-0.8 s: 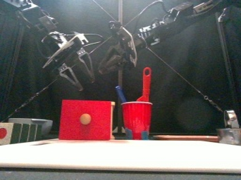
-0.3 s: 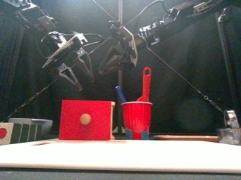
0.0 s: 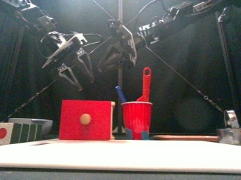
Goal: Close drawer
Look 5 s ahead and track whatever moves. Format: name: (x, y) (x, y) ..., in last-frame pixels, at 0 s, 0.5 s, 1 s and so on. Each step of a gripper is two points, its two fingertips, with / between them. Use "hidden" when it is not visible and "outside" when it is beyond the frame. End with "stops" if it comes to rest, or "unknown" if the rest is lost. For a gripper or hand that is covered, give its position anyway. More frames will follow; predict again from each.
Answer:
left gripper: (81, 90)/(93, 82) (70, 81)/(79, 70) (55, 96)/(69, 84) (61, 105)/(70, 98) (66, 114)/(71, 111) (70, 119)/(74, 118) (73, 120)/(77, 119) (76, 119)/(79, 118) (78, 119)/(81, 117) (81, 118)/(84, 117) (82, 118)/(85, 116)
right gripper: (100, 72)/(98, 70) (97, 80)/(95, 78) (91, 89)/(89, 87) (92, 93)/(90, 91) (92, 98)/(91, 96) (92, 99)/(91, 97) (95, 102)/(93, 100) (97, 106)/(95, 104) (99, 107)/(97, 105) (100, 108)/(98, 106) (101, 108)/(99, 106)

